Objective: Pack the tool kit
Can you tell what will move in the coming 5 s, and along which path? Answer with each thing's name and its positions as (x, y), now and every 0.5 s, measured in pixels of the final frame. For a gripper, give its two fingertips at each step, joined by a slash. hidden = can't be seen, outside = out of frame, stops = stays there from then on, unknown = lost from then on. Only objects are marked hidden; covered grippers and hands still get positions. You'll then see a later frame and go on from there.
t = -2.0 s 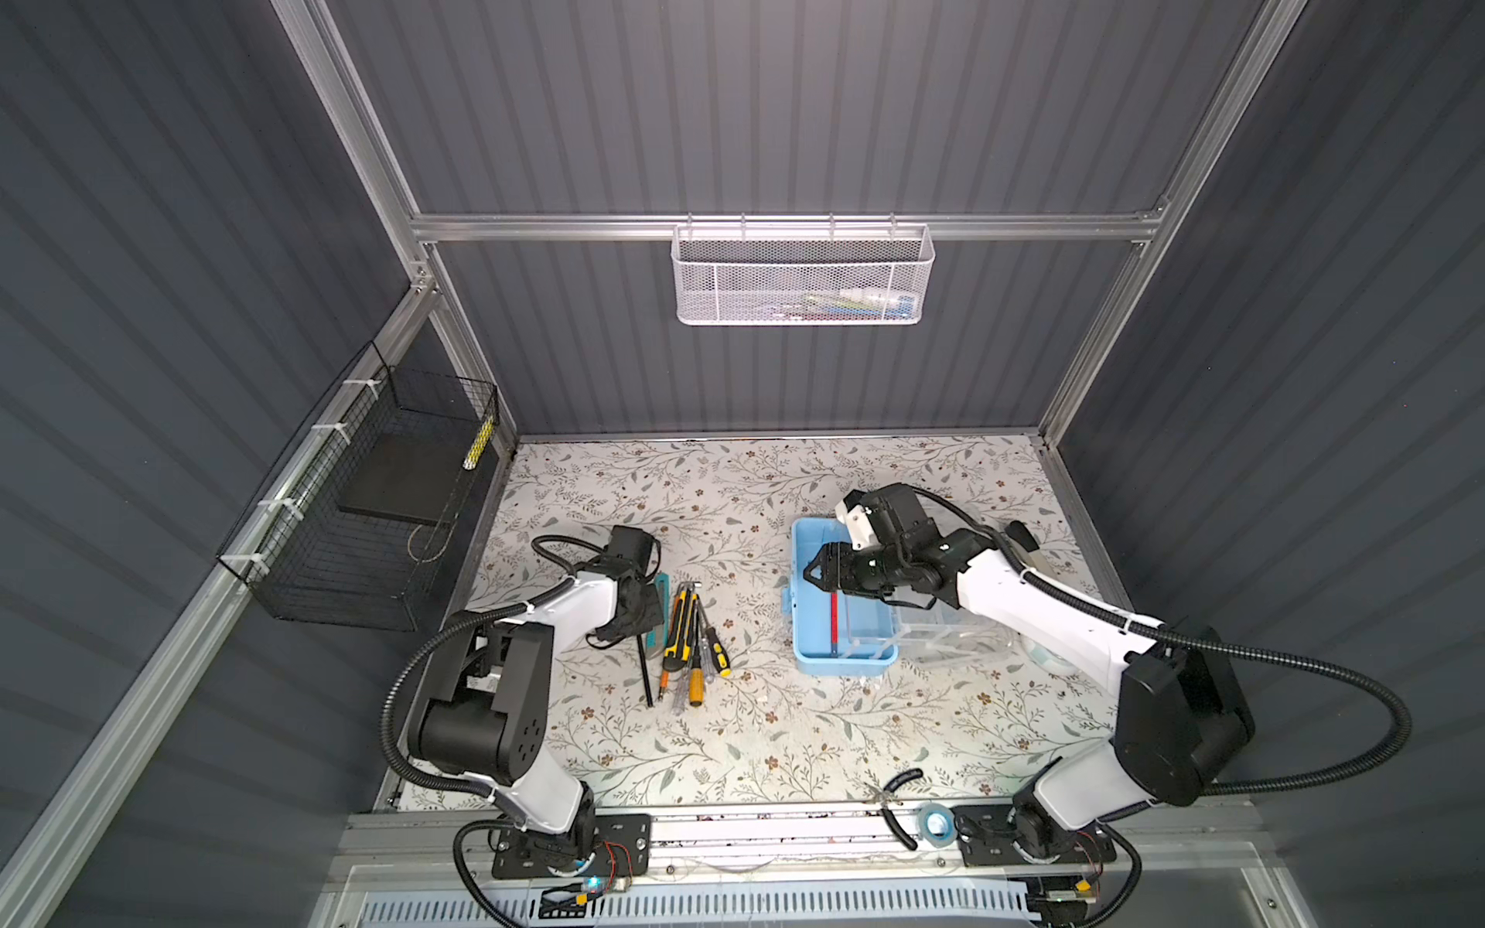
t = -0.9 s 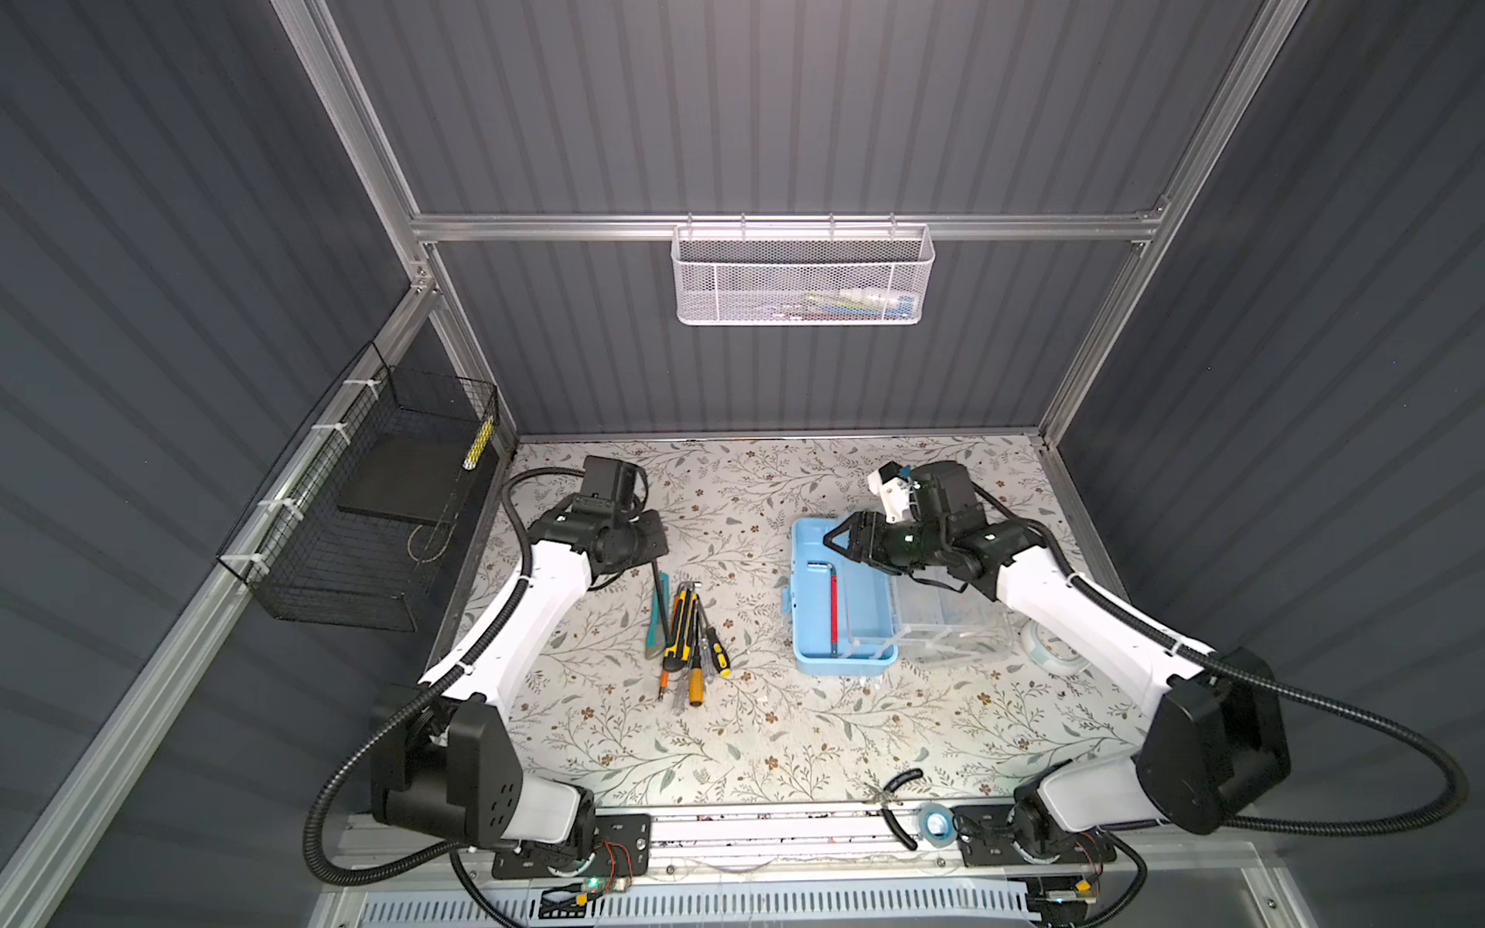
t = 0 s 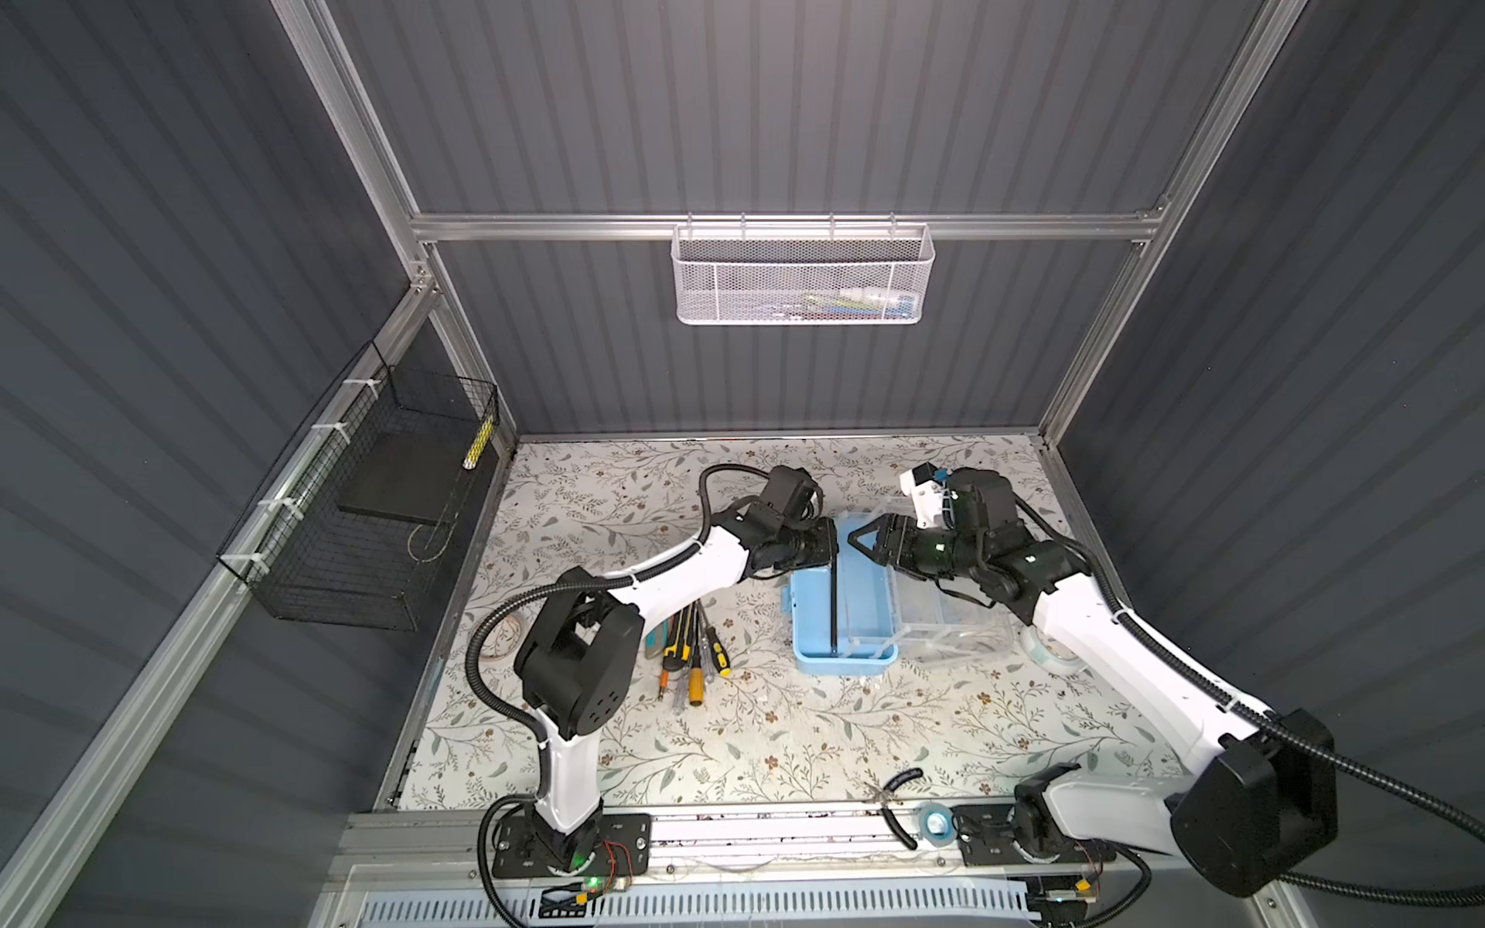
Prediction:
teal utility knife: (657, 615) hidden (657, 615) (657, 615) (657, 615) (657, 615) (657, 615) (657, 615) (657, 615) (663, 591) (771, 546)
robot's left gripper: (831, 547)/(834, 546) (827, 558)/(834, 557) (805, 564)/(828, 561) (685, 570)/(715, 564) (644, 607)/(678, 600) (642, 614)/(669, 608) (644, 618)/(667, 613) (645, 620)/(665, 615) (645, 618)/(661, 615) (651, 594)/(667, 590) (748, 546)/(763, 542)
robot's right gripper: (849, 539)/(872, 549) (851, 542)/(875, 552) (852, 541)/(876, 552) (834, 543)/(857, 551) (800, 568)/(825, 576) (799, 567)/(823, 575) (798, 570)/(823, 578) (798, 570)/(823, 578) (798, 572)/(823, 579) (799, 569)/(824, 577) (854, 527)/(879, 536)

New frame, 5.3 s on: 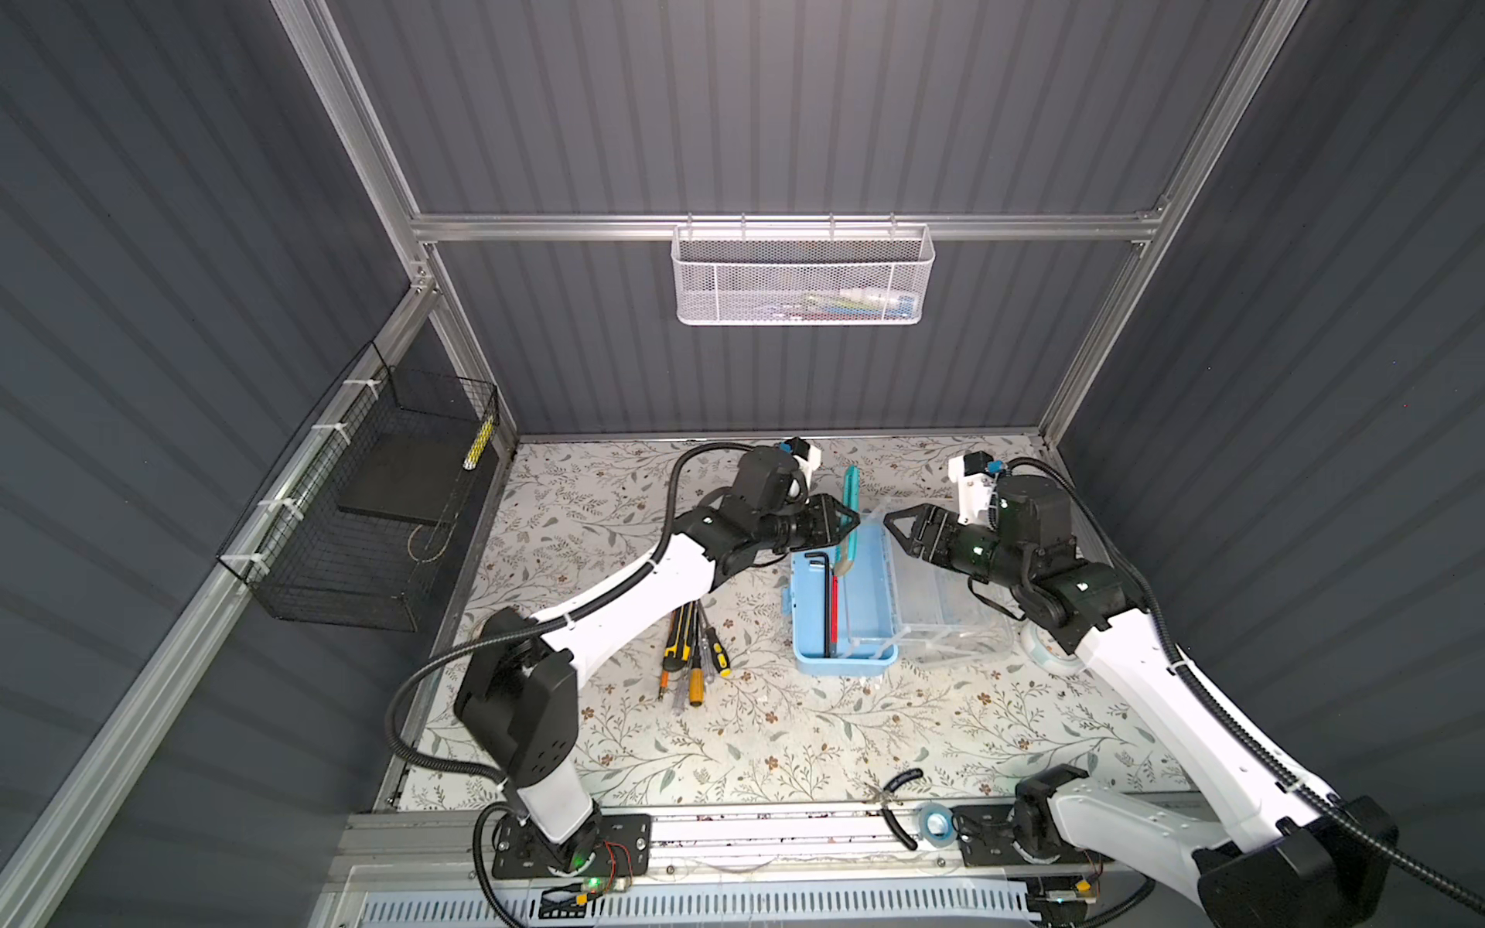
teal utility knife: (847, 515) (860, 545) (872, 575) (883, 582) stops
robot's left gripper: (841, 521)/(855, 518) (861, 544)/(874, 540) (870, 574)/(885, 568) (866, 562)/(887, 555) (726, 545)/(762, 542) (660, 606)/(696, 605) (667, 622)/(695, 623) stops
robot's right gripper: (885, 519)/(911, 529) (888, 534)/(914, 543) (891, 538)/(917, 547) (892, 538)/(918, 548) (862, 538)/(888, 545) (819, 563)/(846, 569) stops

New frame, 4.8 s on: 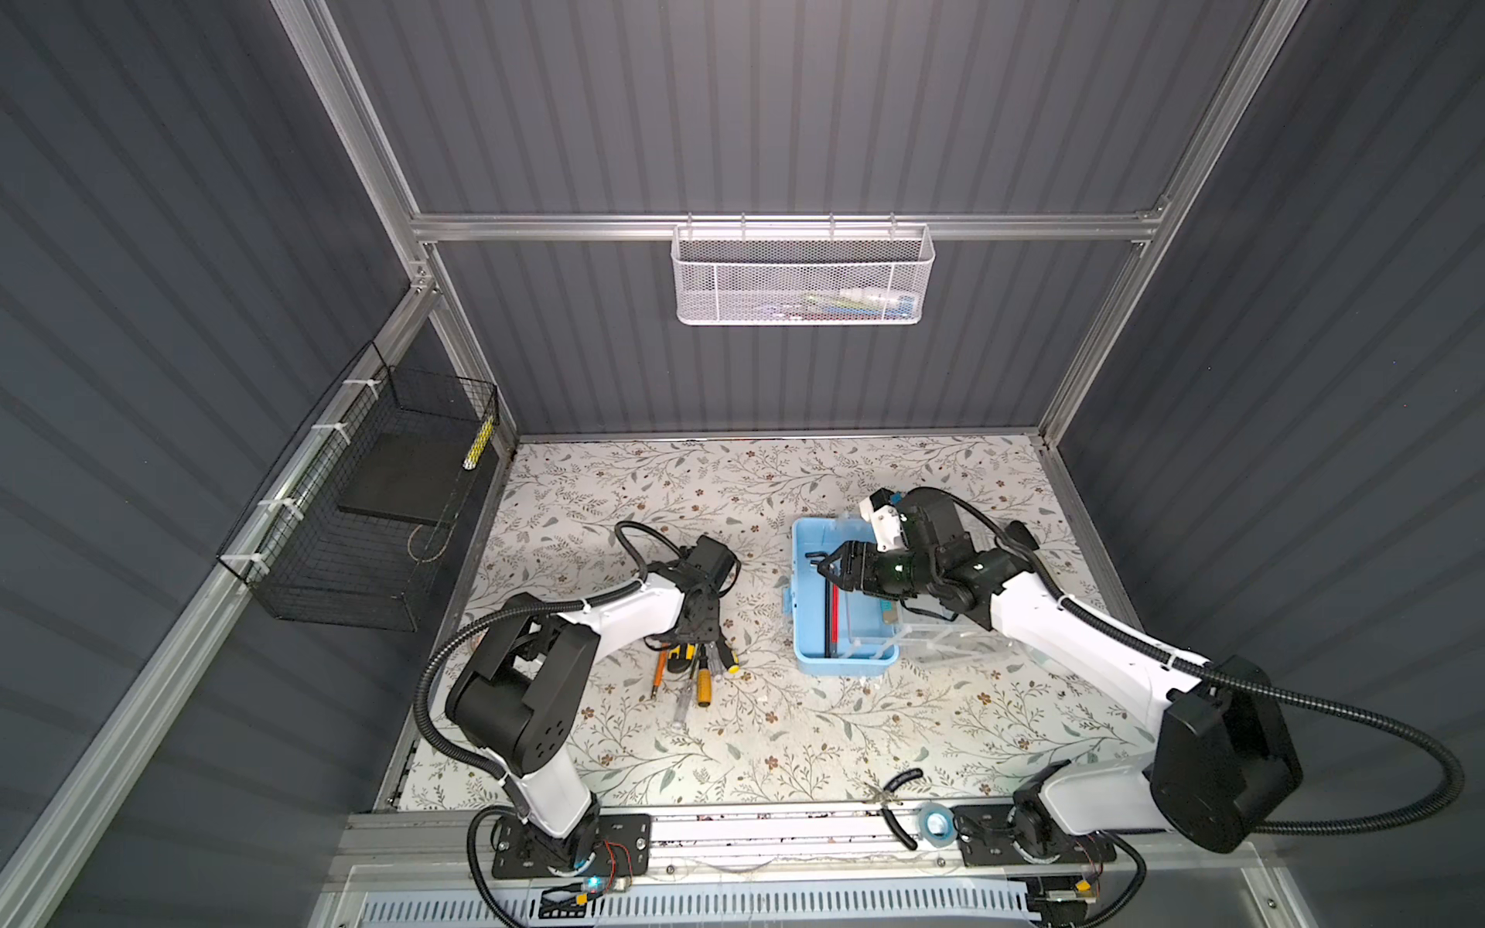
yellow and black utility knife: (684, 631) (684, 631) (726, 580) (828, 552) (864, 561) (869, 567) (872, 573) (872, 573) (872, 573) hidden hidden
robot's left gripper: (675, 628)/(696, 628) (673, 628)/(693, 629) (719, 571)/(741, 572) (827, 544)/(848, 544) (861, 556)/(880, 555) (865, 566)/(886, 563) (860, 559)/(887, 557) (774, 540)/(808, 543) (658, 582)/(683, 579) (657, 613)/(675, 610) (660, 620)/(673, 618)
robot's right gripper: (819, 568)/(847, 575) (822, 565)/(849, 572) (836, 550)/(863, 559) (895, 515)/(922, 525) (897, 529)/(924, 540) (895, 533)/(923, 545) (894, 533)/(923, 545) (863, 531)/(891, 535) (797, 571)/(827, 570) (774, 584)/(804, 585) (770, 588)/(800, 589)

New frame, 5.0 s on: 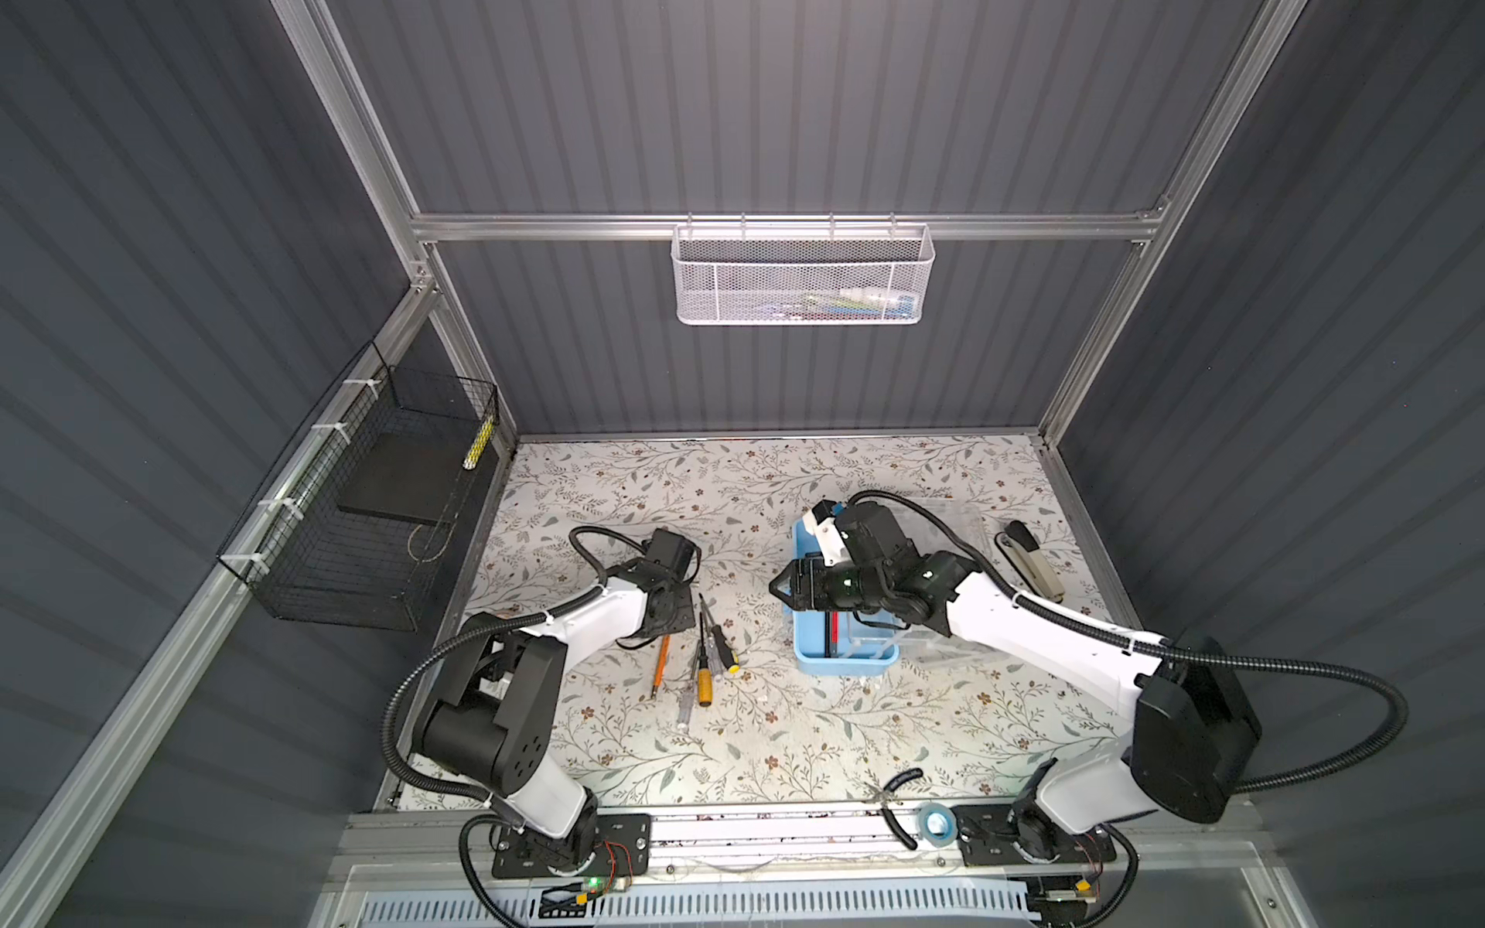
orange hex key: (664, 647) (664, 647) (677, 634) (723, 585) (807, 587) (819, 603) stops
robot's left gripper: (660, 620)/(673, 618) (663, 621)/(671, 620) (659, 618)/(665, 617) (719, 553)/(724, 551) (809, 560)/(814, 558) (818, 570)/(823, 569) (807, 569)/(822, 566) (745, 551)/(766, 547) (658, 590)/(680, 580) stops
robot's right gripper: (770, 588)/(800, 589) (769, 591)/(799, 592) (768, 594)/(798, 595) (789, 578)/(819, 582) (828, 562)/(856, 571) (828, 565)/(856, 573) (826, 568)/(854, 576) (799, 561)/(828, 561) (734, 630)/(757, 619) (726, 657)/(747, 645) (719, 662)/(740, 649)

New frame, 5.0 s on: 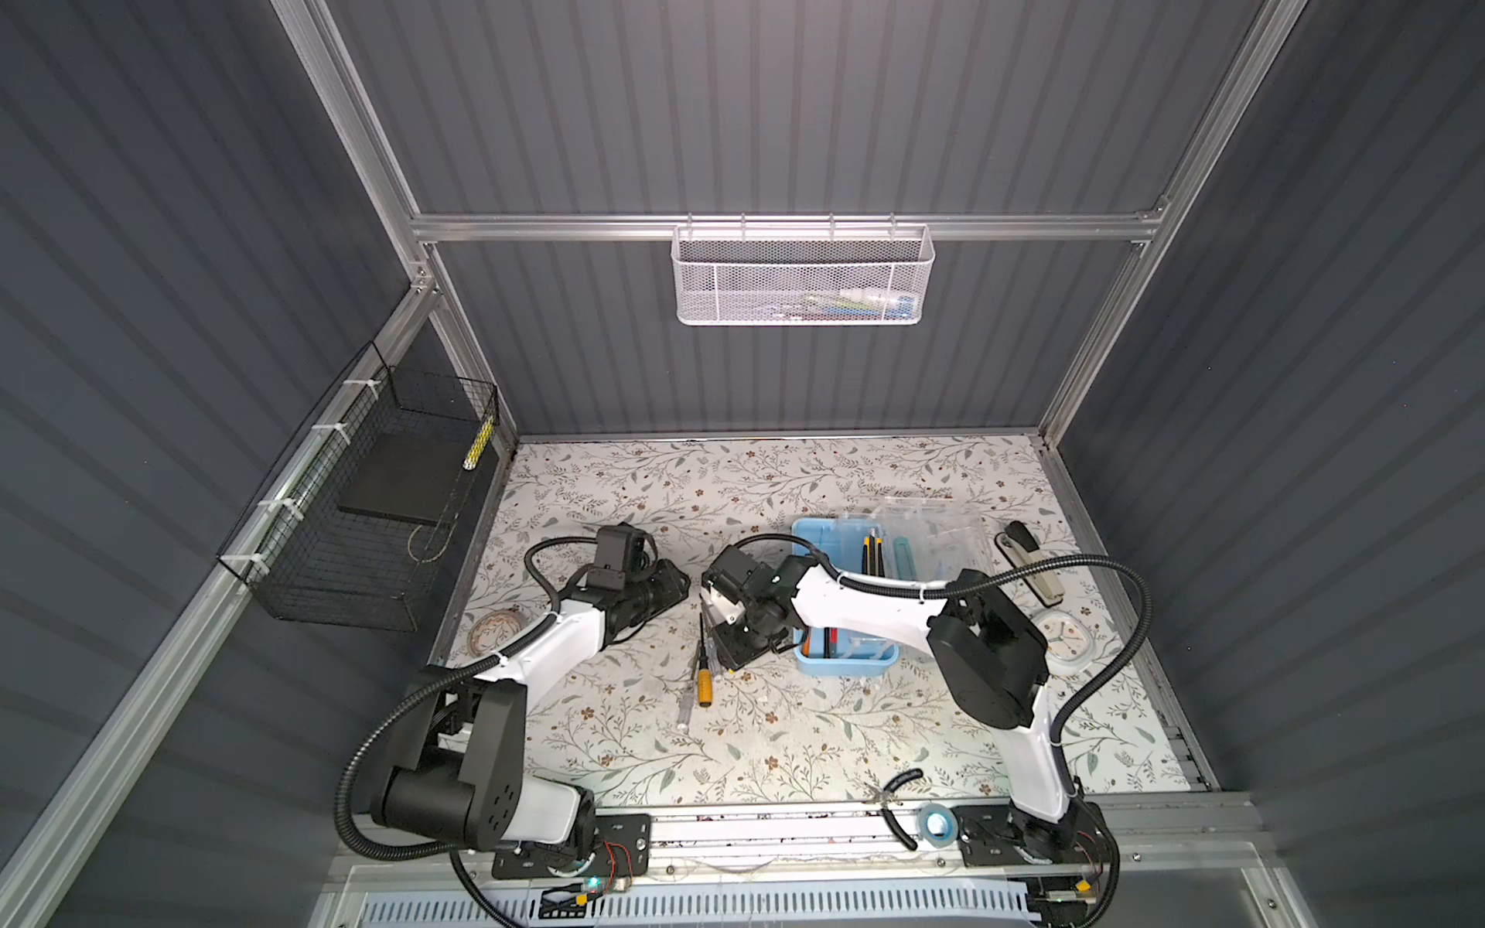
black and yellow screwdriver: (722, 640) (722, 640) (728, 632) (729, 629) (735, 617) hidden hidden hidden (919, 573) stops
robot's right gripper: (719, 662)/(741, 650) (718, 657)/(737, 646) (726, 650)/(743, 640) (729, 646)/(741, 639) (735, 643)/(747, 636) (800, 577)/(813, 572) (896, 576)/(912, 574) (897, 577)/(912, 576) (897, 574)/(923, 573) (823, 565)/(843, 560) (733, 627)/(750, 618)

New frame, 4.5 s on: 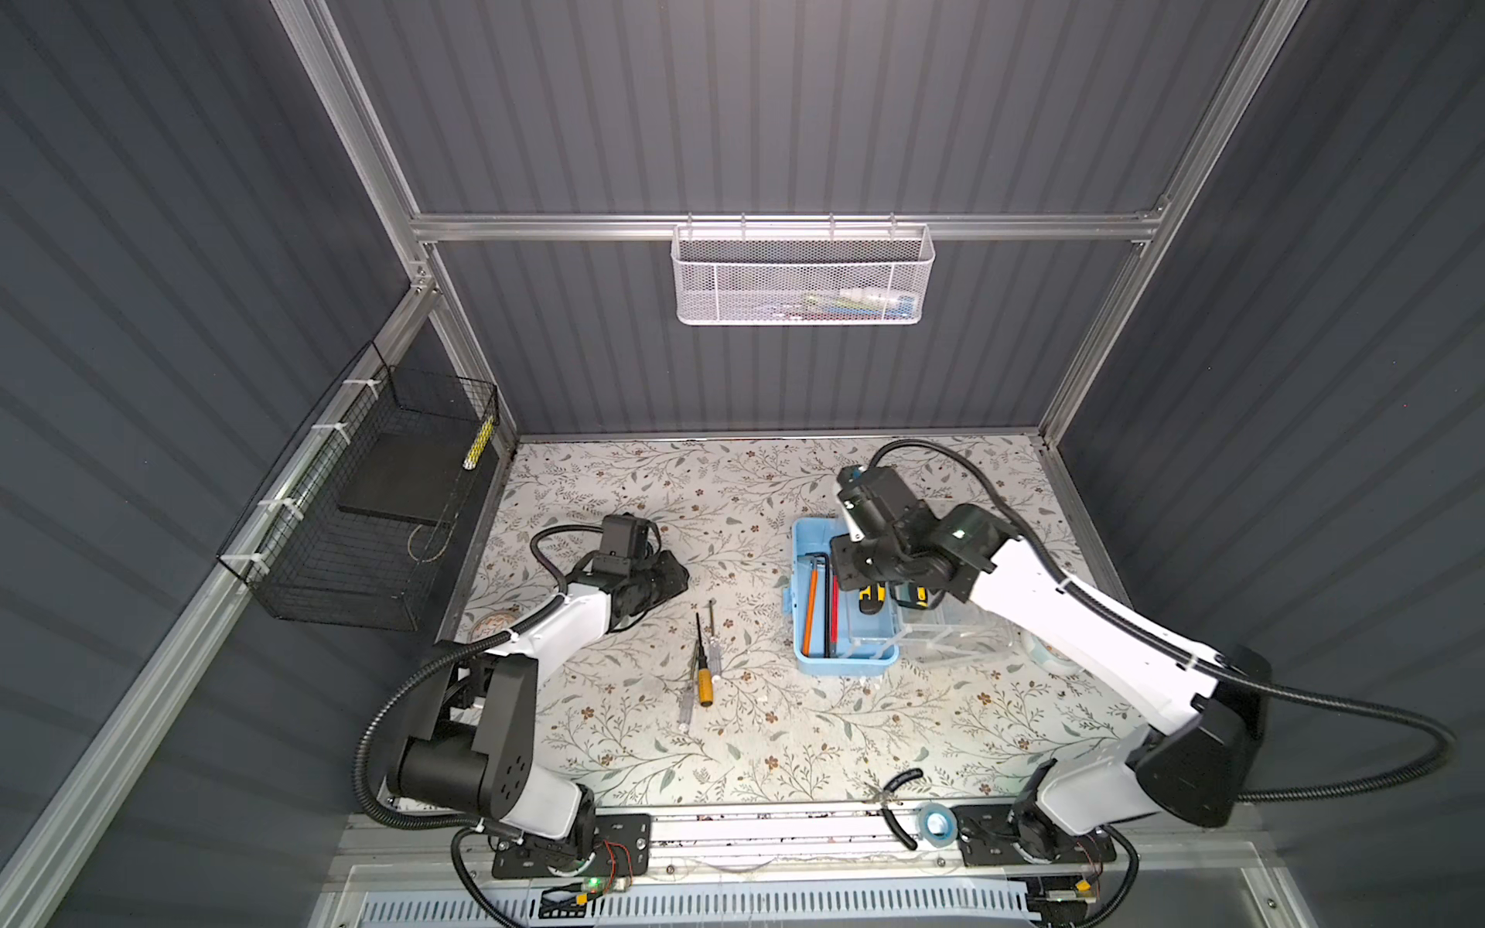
small clear-handled screwdriver: (712, 640) (712, 640) (712, 640) (712, 640) (714, 640) (718, 638) (723, 638) hidden hidden (928, 571) (929, 573)
robot's left gripper: (668, 584)/(686, 573) (664, 601)/(681, 592) (659, 620)/(677, 611) stops
robot's right gripper: (832, 561)/(853, 556) (736, 624)/(753, 616) (719, 653)/(737, 643) (712, 656)/(731, 646) (707, 658)/(726, 648) (716, 655)/(729, 647) (722, 653)/(730, 649) (745, 636)/(753, 632) (875, 545)/(885, 543) (918, 561)/(928, 560) (922, 570)/(933, 569)

